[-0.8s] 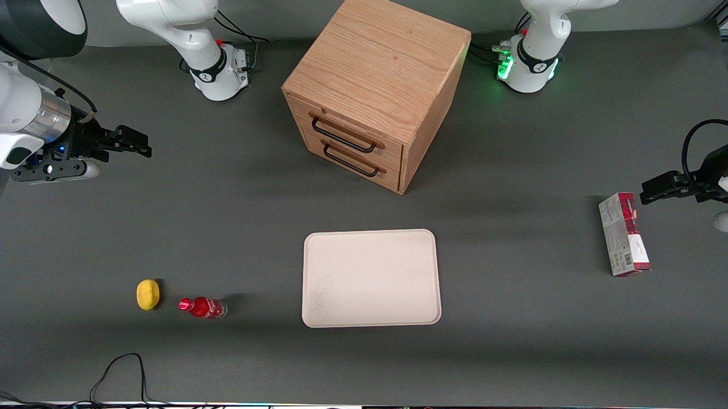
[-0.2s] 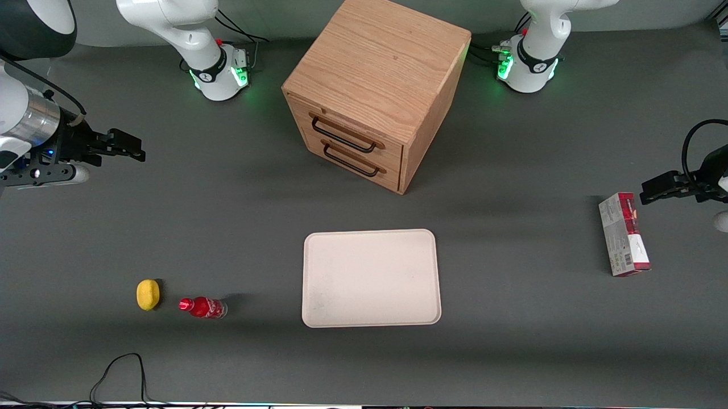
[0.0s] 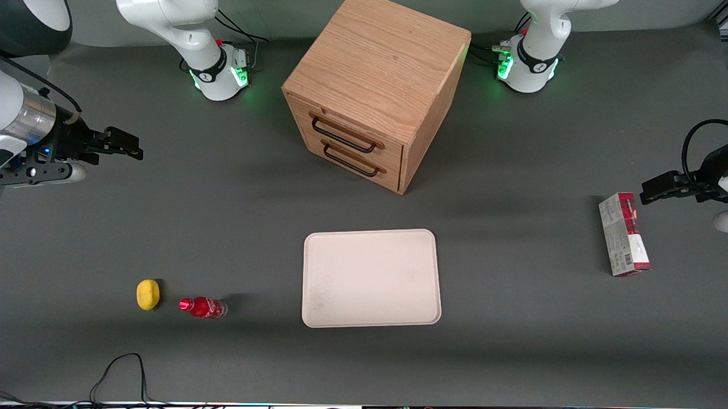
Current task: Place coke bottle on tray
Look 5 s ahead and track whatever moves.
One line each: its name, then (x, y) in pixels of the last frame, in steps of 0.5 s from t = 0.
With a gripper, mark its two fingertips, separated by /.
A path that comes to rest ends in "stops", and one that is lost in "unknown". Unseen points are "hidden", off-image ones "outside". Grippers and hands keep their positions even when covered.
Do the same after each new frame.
red coke bottle: (204, 307) (204, 307) (204, 307) (204, 307) (204, 307) (204, 307) (204, 307) (204, 307) (205, 307) (191, 293) (157, 244)
gripper: (100, 160)/(141, 156) (99, 158)/(140, 154) (94, 179)/(136, 174) (115, 249)/(155, 246) (143, 277)/(179, 274) (167, 297)/(201, 295) (175, 305)/(209, 303) (179, 307)/(206, 305) (187, 307)/(199, 306) (180, 294)/(192, 294) (129, 244)/(143, 243)

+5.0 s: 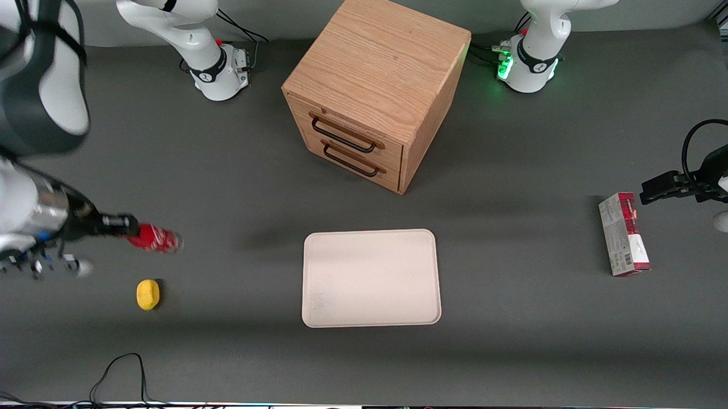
red coke bottle: (154, 237) (147, 181) (179, 197) (269, 265) (298, 288) (309, 297) stops
gripper: (125, 235)/(139, 235) (116, 168)/(130, 168) (158, 190)/(172, 190) (253, 256)/(265, 260) (284, 278)/(295, 282) (301, 286)/(312, 290) (296, 288)/(314, 295) (288, 285)/(320, 297) (286, 283)/(318, 295) (242, 250)/(280, 257) (157, 191)/(198, 190)

